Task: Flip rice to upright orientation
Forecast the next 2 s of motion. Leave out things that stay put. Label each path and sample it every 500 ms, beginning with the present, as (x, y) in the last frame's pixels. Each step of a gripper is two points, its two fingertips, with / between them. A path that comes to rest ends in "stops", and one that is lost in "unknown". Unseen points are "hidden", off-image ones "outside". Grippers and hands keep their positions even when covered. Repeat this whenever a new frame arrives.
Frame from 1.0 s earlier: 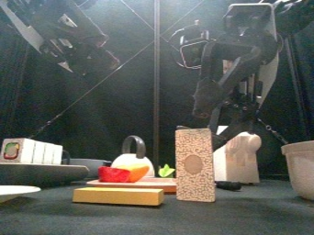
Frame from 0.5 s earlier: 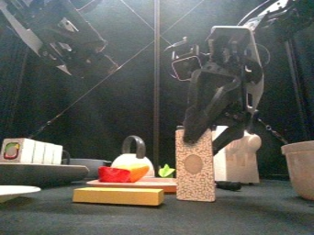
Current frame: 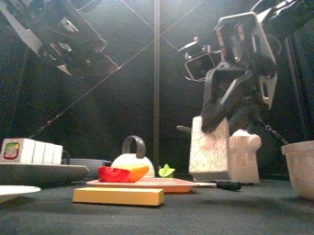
speckled wooden rice block: (210, 149) (209, 125) (223, 173) (231, 189) (233, 193)
right gripper: (206, 131)/(219, 139) (208, 104)/(223, 123) (212, 134)/(241, 162) (214, 127)/(229, 151) (213, 126)/(224, 148)

